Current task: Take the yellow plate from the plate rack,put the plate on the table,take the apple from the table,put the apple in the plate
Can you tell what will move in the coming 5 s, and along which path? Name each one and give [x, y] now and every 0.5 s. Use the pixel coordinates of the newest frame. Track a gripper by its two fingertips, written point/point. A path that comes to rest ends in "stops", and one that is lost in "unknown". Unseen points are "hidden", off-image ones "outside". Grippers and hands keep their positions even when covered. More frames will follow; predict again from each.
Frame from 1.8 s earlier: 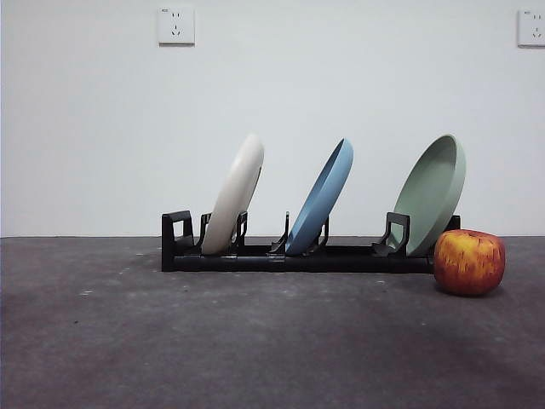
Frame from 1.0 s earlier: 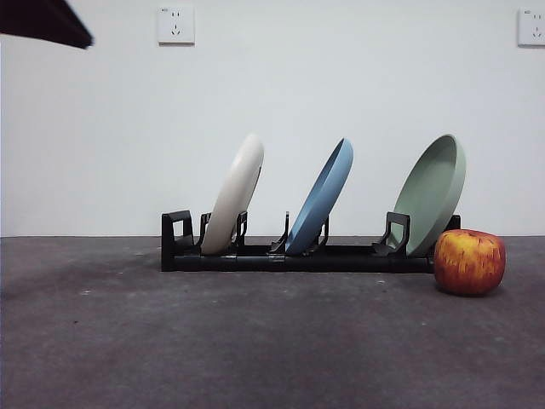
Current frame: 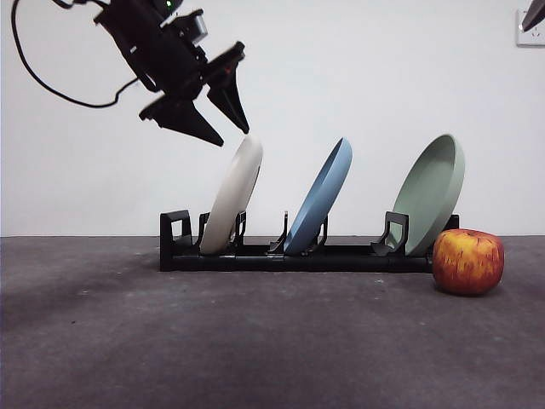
pale yellow plate: [232, 194] [233, 193] [235, 143] [174, 32] [198, 103] [240, 266] [245, 297] [244, 302] stops
red and yellow apple: [469, 262] [469, 262] [469, 262] [469, 262] [469, 262] [469, 262] [469, 262] [469, 262] [468, 262] [467, 262] [362, 160]
left gripper: [222, 144]/[247, 132] [241, 145]/[250, 140] [252, 91]/[258, 90] outside [259, 91]/[269, 90] [287, 301]/[295, 293] outside outside outside outside outside
right gripper: [524, 31]/[543, 47] [525, 31]/[543, 47] [525, 31]/[543, 47] [526, 33]/[543, 49] [526, 32]/[543, 48] [526, 31]/[543, 48] [482, 73]/[535, 92] [436, 141]/[517, 155] [416, 246]/[490, 240] [433, 272]/[500, 263] [326, 157]/[395, 172]

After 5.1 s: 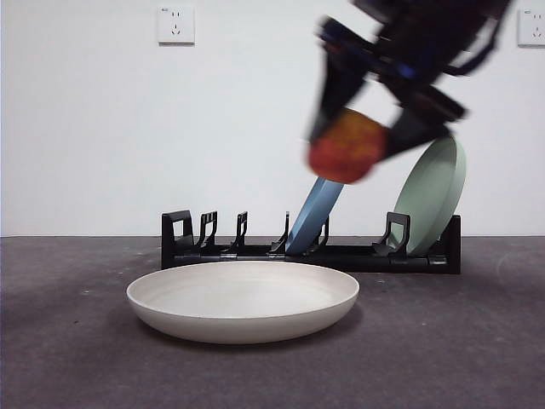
red and yellow apple: [347, 146] [283, 249] [269, 273] stops
right gripper: [311, 141]/[380, 158] [246, 251]/[319, 251] [230, 279]/[305, 275] [224, 233]/[304, 248] [297, 81]/[358, 95] outside outside [513, 66]/[543, 81] stops

